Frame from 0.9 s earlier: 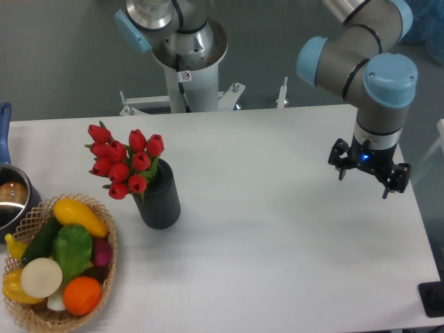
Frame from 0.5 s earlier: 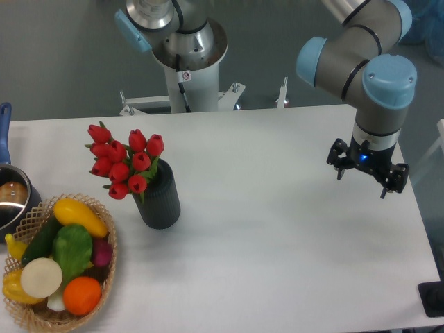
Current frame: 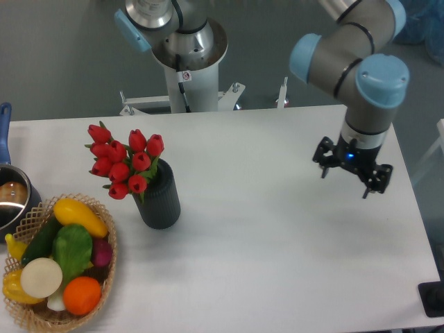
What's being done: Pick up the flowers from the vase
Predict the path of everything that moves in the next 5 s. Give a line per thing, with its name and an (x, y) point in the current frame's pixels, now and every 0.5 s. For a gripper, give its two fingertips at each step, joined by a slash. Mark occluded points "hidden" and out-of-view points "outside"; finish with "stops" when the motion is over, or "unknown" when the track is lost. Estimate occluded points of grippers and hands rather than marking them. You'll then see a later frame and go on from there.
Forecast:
gripper: (366, 193)/(328, 174) (324, 182)/(288, 165) (276, 186)/(242, 165) (252, 176)/(216, 152) (227, 159)/(192, 135) (206, 157)/(173, 131) (183, 162)/(152, 133) (173, 173)/(145, 143) (158, 183)/(133, 151) (140, 177)/(133, 168) (139, 175)/(137, 172)

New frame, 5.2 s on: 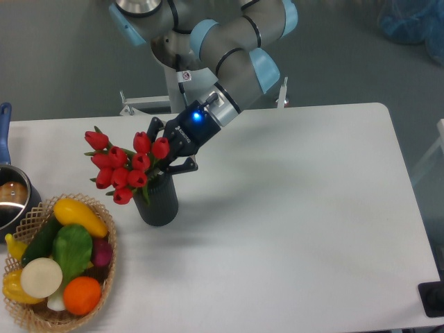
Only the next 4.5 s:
red tulip bouquet: (128, 167) (135, 159) (133, 148) (136, 140) (139, 132) (142, 124) (165, 112) (198, 116) (249, 140) (287, 160)
gripper: (141, 175)/(139, 172) (147, 169)/(145, 166) (144, 160)/(141, 156) (140, 149)/(137, 145) (145, 144)/(142, 140) (148, 137)/(144, 133) (162, 121)/(158, 117) (196, 124)/(191, 120) (271, 150)/(266, 148) (311, 158)/(305, 157)

